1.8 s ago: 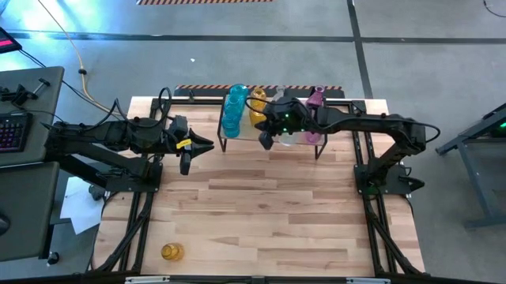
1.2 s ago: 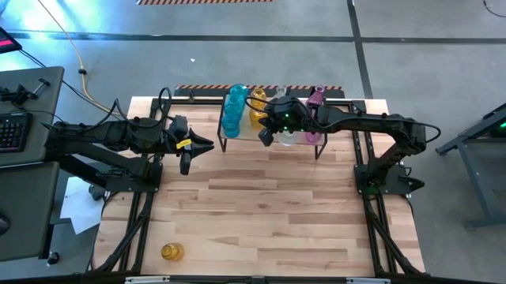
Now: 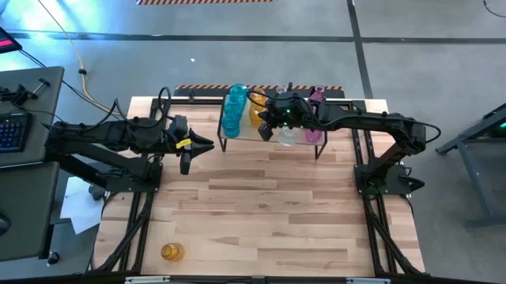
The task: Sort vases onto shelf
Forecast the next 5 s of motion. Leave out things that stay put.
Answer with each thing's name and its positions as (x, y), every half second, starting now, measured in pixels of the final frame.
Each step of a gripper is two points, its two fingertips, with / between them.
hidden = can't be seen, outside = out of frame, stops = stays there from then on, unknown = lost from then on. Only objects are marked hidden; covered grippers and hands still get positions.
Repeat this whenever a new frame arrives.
robot's left gripper: (214, 143)/(215, 146) (214, 143)/(215, 146) (214, 145)/(215, 148) (215, 146)/(215, 149) (215, 149)/(215, 152) (215, 149)/(215, 152) (215, 149)/(215, 153) (215, 149)/(215, 153) (215, 149)/(215, 153) (214, 152)/(214, 155) (199, 187)/(197, 190)
robot's right gripper: (259, 115)/(259, 115) (251, 113)/(251, 113) (286, 138)/(286, 138) (293, 154)/(293, 154) (295, 163)/(295, 163) (288, 152)/(288, 152) (288, 145)/(288, 145) (289, 140)/(289, 140) (289, 139)/(289, 139) (281, 146)/(281, 146) (264, 156)/(264, 156)

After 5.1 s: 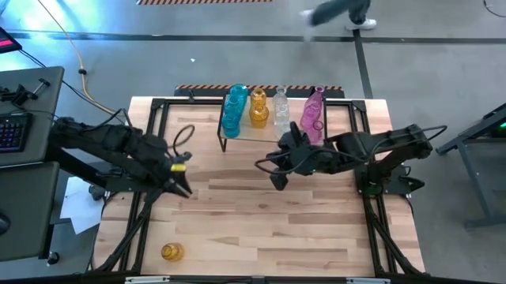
small amber glass vase: (172, 252) (172, 252) (172, 252) (172, 252) (172, 252) (174, 253) (173, 257) (180, 255) (202, 234) (229, 200) (244, 163)
robot's left gripper: (192, 193)/(190, 197) (179, 223)/(177, 227) (168, 234)/(166, 243) (171, 232)/(167, 246) (168, 238)/(165, 251) (171, 241)/(168, 252) (171, 244)/(169, 250) (174, 241)/(174, 244) (196, 222)/(196, 224) (222, 189)/(222, 191) (235, 154)/(236, 156)
robot's right gripper: (266, 156)/(266, 156) (277, 168)/(277, 168) (284, 179)/(284, 179) (284, 179)/(284, 179) (284, 180)/(284, 180) (285, 182)/(285, 182) (285, 184)/(285, 184) (297, 175)/(297, 175) (310, 168)/(310, 168) (316, 174)/(316, 174) (315, 179)/(315, 179)

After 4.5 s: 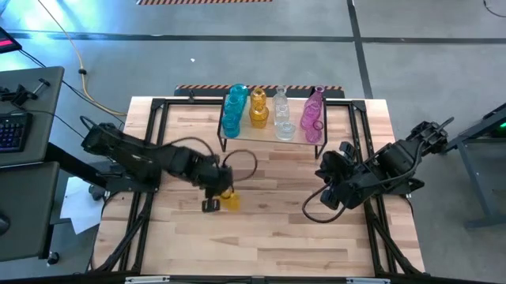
small amber glass vase: (229, 200) (244, 163) (246, 144) (245, 144) (246, 144) (246, 144) (251, 143) (254, 142) (254, 140) (256, 136) (259, 132)
robot's left gripper: (222, 189)/(222, 191) (235, 154)/(236, 156) (237, 135)/(238, 137) (237, 132)/(237, 135) (237, 134)/(237, 136) (237, 134)/(237, 136) (240, 133)/(240, 136) (245, 131)/(246, 134) (246, 129)/(246, 131) (249, 128)/(249, 131) (251, 126)/(251, 128)
robot's right gripper: (316, 174)/(316, 174) (315, 179)/(315, 179) (287, 167)/(287, 167) (276, 172)/(276, 172) (253, 178)/(253, 178) (312, 152)/(312, 152) (301, 158)/(301, 158) (266, 161)/(266, 161) (260, 153)/(260, 153) (263, 142)/(263, 142) (266, 144)/(266, 144)

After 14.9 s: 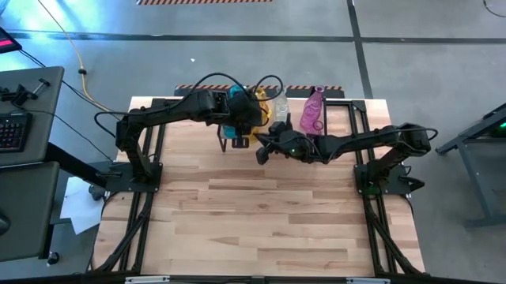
robot's left gripper: (252, 119)/(252, 126) (254, 117)/(254, 124) (253, 116)/(253, 123) (251, 112)/(251, 119) (240, 115)/(240, 123) (222, 114)/(224, 122) (218, 145)/(219, 153) (230, 144)/(234, 149) (235, 143)/(235, 143) (243, 141)/(243, 141) (245, 137)/(245, 137)
robot's right gripper: (256, 134)/(256, 134) (256, 133)/(256, 133) (255, 131)/(255, 131) (256, 136)/(256, 136) (256, 141)/(256, 141) (269, 133)/(269, 133) (297, 146)/(297, 146) (311, 144)/(311, 144) (318, 139)/(318, 139) (321, 135)/(321, 135) (321, 136)/(321, 136)

